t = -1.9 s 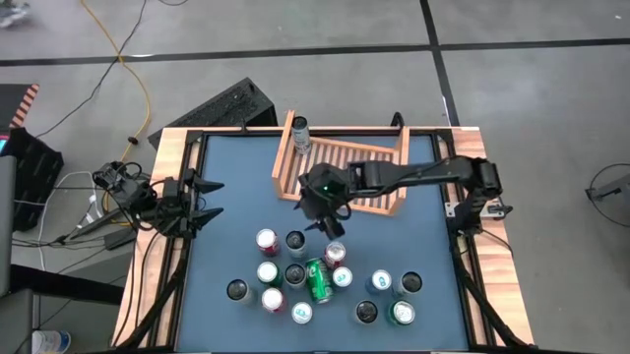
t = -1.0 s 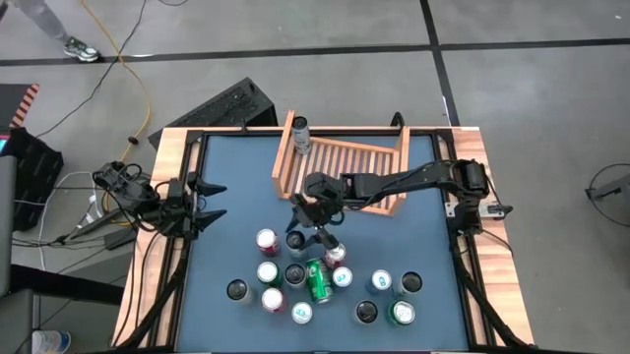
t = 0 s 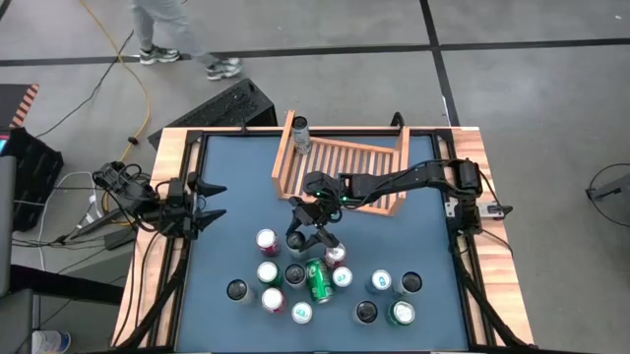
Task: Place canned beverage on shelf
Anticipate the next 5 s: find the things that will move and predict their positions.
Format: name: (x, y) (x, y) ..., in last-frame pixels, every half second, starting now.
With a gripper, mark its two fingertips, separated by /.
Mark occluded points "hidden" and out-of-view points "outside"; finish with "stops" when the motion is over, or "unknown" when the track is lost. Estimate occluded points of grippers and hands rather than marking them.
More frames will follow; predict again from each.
silver can with black lid: (297, 246) (295, 240) (292, 221) (294, 192) (297, 169) (301, 159) (305, 151) stops
robot's right gripper: (300, 251)/(289, 237) (293, 240)/(286, 228) (287, 226)/(283, 212) (286, 184)/(291, 169) (290, 162)/(297, 150) (294, 152)/(302, 141) (297, 145)/(305, 135) (294, 148)/(301, 139) (294, 149)/(301, 139) (294, 150)/(303, 137) (293, 144)/(302, 132)

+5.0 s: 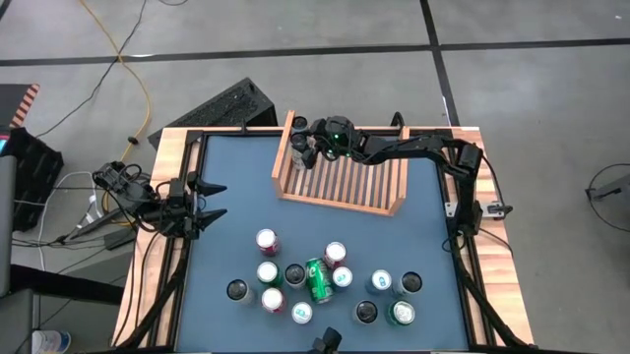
robot's right gripper: (293, 144)/(302, 132) (292, 145)/(300, 133) (293, 138)/(302, 124) (307, 158)/(314, 145) (303, 158)/(308, 149) (304, 155)/(309, 146) (315, 161)/(320, 152) (342, 209)/(343, 197) (380, 246)/(386, 231) (408, 272)/(417, 259) (414, 274)/(421, 258)

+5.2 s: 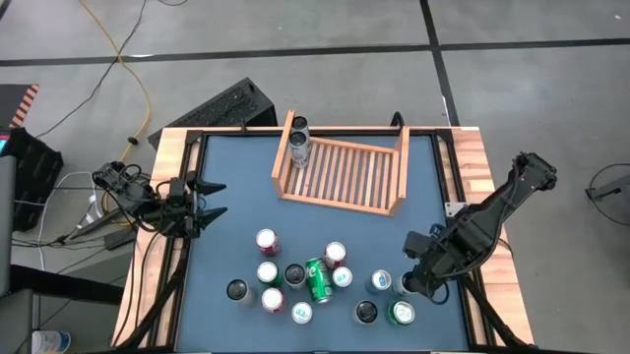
robot's right gripper: (414, 273)/(420, 257) (420, 277)/(426, 262) (414, 284)/(421, 268) (410, 284)/(418, 265) (407, 296)/(416, 276) (412, 301)/(421, 281) (410, 281)/(418, 257) (402, 294)/(408, 269) (408, 301)/(410, 275) (408, 296)/(412, 270) (408, 293)/(412, 267)

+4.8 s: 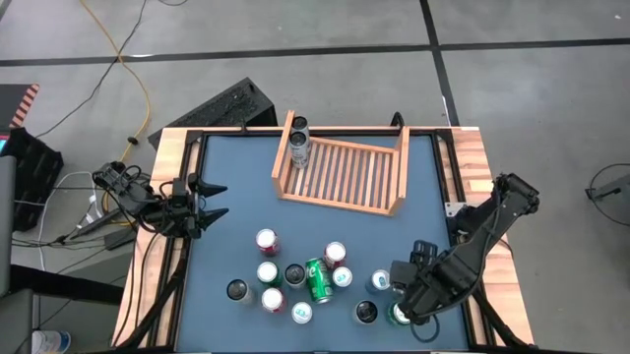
silver can with black lid: (408, 284) (408, 284) (408, 284) (408, 284) (408, 284) (406, 284) (403, 283) (406, 270) (397, 244) (377, 222) (342, 198)
robot's right gripper: (407, 294)/(411, 268) (408, 292)/(412, 266) (407, 292)/(412, 266) (408, 291)/(413, 266) (409, 294)/(413, 269) (408, 291)/(411, 267) (406, 291)/(409, 272) (404, 282)/(408, 264) (403, 239)/(410, 223) (379, 220)/(384, 204) (344, 197)/(344, 181)

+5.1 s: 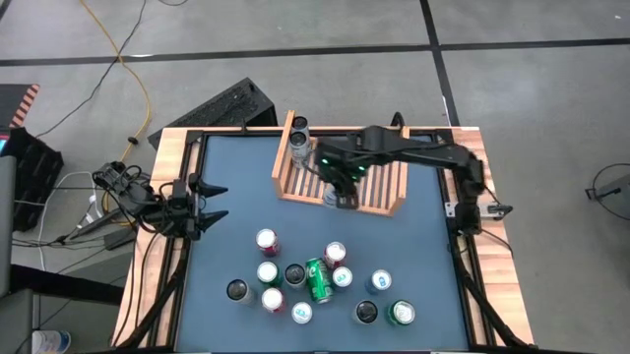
silver can with black lid: (335, 193) (312, 174) (308, 172) (302, 171) stops
robot's right gripper: (336, 193)/(336, 177) (313, 175)/(312, 161) (305, 176)/(305, 161) (303, 175)/(302, 159) (304, 176)/(304, 160) (302, 175)/(302, 158) (297, 172)/(296, 153) (317, 171)/(317, 154) (315, 188)/(315, 184) (307, 180)/(307, 180) (311, 180)/(311, 180)

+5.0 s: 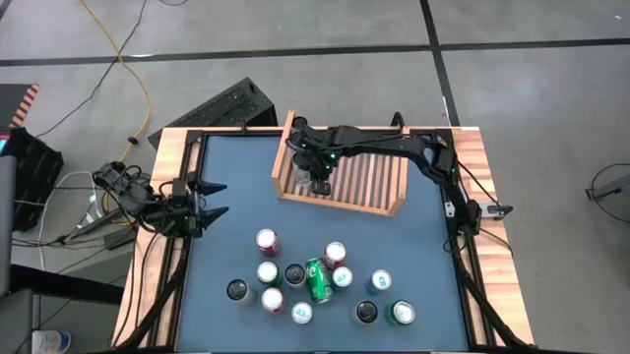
robot's left gripper: (226, 187)/(228, 208) (226, 187)/(228, 208) (225, 184)/(228, 205) (225, 184)/(228, 205) (225, 184)/(228, 205) (225, 183)/(228, 203) (225, 183)/(228, 203) (225, 183)/(228, 203) (225, 183)/(228, 203) (224, 182)/(228, 202) (231, 177)/(240, 197)
robot's right gripper: (311, 180)/(311, 180) (317, 177)/(317, 177) (309, 179)/(309, 179) (306, 179)/(306, 179) (306, 178)/(306, 178) (305, 180)/(305, 180) (303, 181)/(303, 181) (309, 175)/(309, 175) (306, 177)/(306, 177) (304, 180)/(304, 180) (316, 157)/(316, 157)

